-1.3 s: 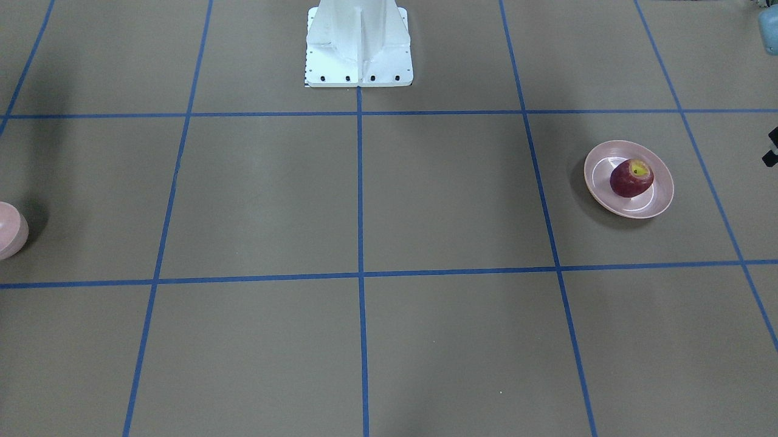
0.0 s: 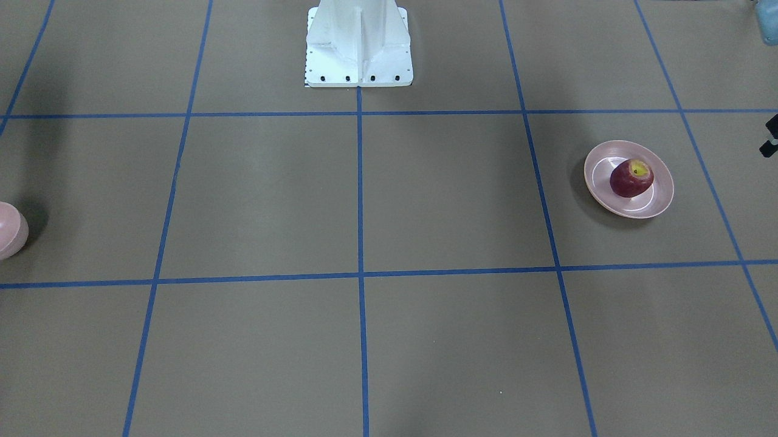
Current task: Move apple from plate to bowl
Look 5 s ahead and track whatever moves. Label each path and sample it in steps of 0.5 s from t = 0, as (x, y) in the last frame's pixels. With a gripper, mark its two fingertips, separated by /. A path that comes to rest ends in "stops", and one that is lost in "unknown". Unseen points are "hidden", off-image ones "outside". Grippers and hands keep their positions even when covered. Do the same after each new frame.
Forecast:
small pink bowl: (0, 231) (0, 231) (0, 231) (0, 231) (0, 231) (0, 231) (0, 231) (0, 231) (0, 231) (15, 227) (30, 223)
robot's left gripper: outside/(765, 155) outside/(765, 154) outside/(765, 154) outside/(765, 154) outside/(764, 151) outside/(761, 144) outside/(759, 139) stops

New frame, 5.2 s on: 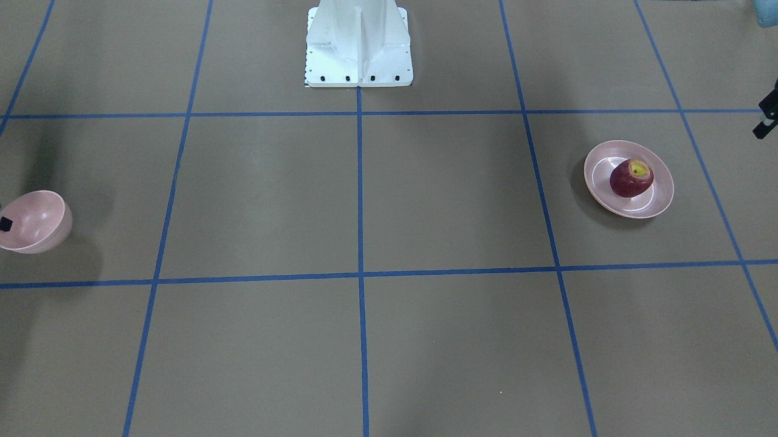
small pink bowl: (35, 222) (172, 244) (308, 265) (360, 267) stops
robot's left gripper: outside/(759, 137) outside/(758, 136) outside/(754, 137) outside/(751, 137) (776, 150)/(728, 142) (743, 155)/(697, 145) (708, 166)/(664, 158) (677, 172)/(634, 167) (670, 176)/(628, 173) (654, 177)/(613, 174) (654, 177)/(614, 175)
robot's right gripper: (7, 228)/(5, 228) (183, 243)/(181, 243) (298, 259)/(296, 259) (328, 262)/(327, 262) (333, 262)/(319, 261) (310, 266)/(288, 264) (218, 255)/(195, 252) (77, 202)/(39, 203) (44, 183)/outside stops

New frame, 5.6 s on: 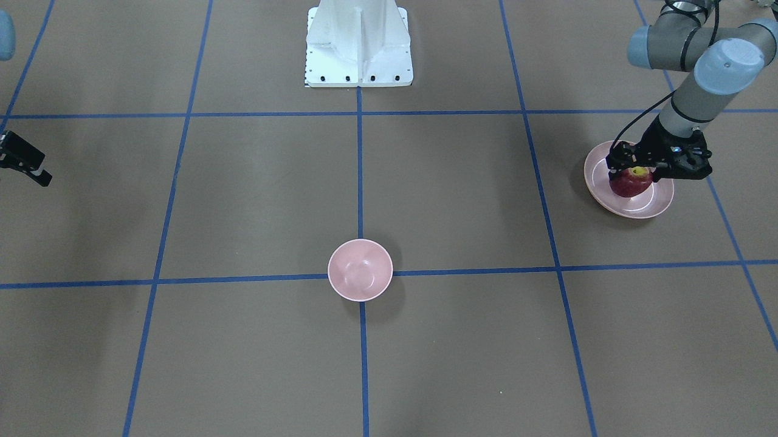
red apple: (630, 178) (628, 178) (626, 177) (620, 176) (599, 173) (532, 194) (443, 226) (373, 252) (360, 262) (360, 270) (360, 271)
robot's left gripper: (652, 179)/(612, 177) (647, 178)/(608, 175) (647, 177)/(608, 174) (638, 175)/(605, 172) (622, 170)/(589, 165) (552, 172)/(511, 169) (461, 211)/(418, 210) (393, 253)/(350, 253) (381, 263)/(341, 263) stops

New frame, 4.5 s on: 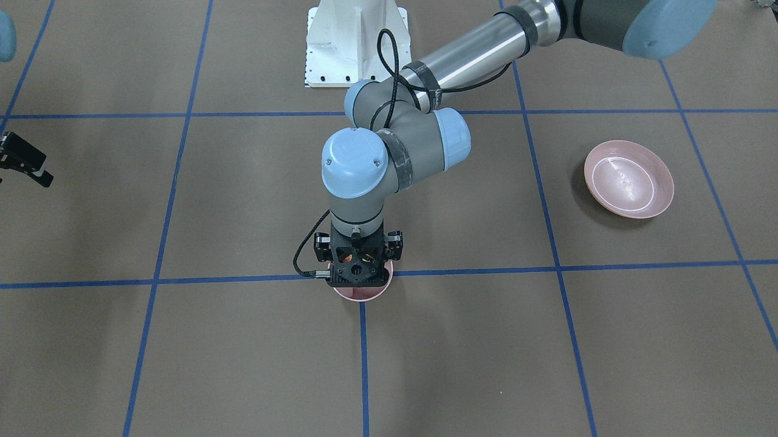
robot's left gripper: (380, 264)/(341, 264) (383, 265)/(339, 264) (393, 252)/(346, 250) (501, 208)/(452, 200) (673, 189)/(623, 176) (744, 175)/(696, 161) (754, 173)/(706, 160) (758, 168)/(708, 153) stops
robot's right gripper: (47, 183)/outside (47, 184)/outside (48, 184)/outside (48, 186)/outside (40, 192)/outside outside outside outside stops

